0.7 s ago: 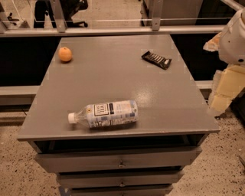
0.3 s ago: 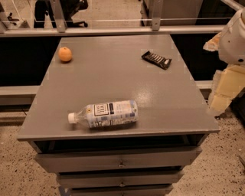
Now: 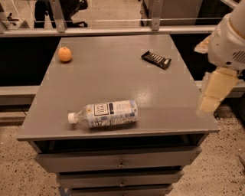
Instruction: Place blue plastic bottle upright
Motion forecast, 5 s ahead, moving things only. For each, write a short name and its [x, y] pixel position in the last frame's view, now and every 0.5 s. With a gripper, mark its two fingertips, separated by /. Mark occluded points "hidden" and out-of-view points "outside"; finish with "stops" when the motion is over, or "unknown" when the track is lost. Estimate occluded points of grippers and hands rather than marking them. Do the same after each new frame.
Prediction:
clear plastic bottle with blue label: [105, 114] [105, 114] [105, 114] [105, 114] [105, 114] [104, 109] [103, 103] [96, 85] [89, 70] [90, 62] [92, 63]
robot gripper with yellow fingers: [201, 115]/[195, 50] [153, 124]/[154, 61] [119, 133]/[124, 71] [100, 139]/[105, 80] [93, 140]/[98, 87] [92, 127]/[96, 91] [91, 114]/[95, 94] [82, 92]/[89, 74] [75, 73]/[83, 58] [77, 64]/[83, 49] [79, 65]/[85, 50]

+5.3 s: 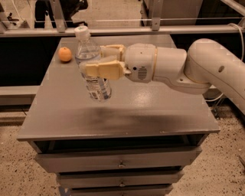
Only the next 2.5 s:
clear plastic bottle with blue label: [93, 65] [93, 81] [93, 86] [98, 87] [103, 87] [107, 88]
robot gripper with yellow fingers: [80, 68]/[87, 53] [82, 85]/[87, 68] [82, 90]/[88, 74] [86, 99]/[94, 71] [90, 107]/[100, 69] [93, 112]/[105, 67]

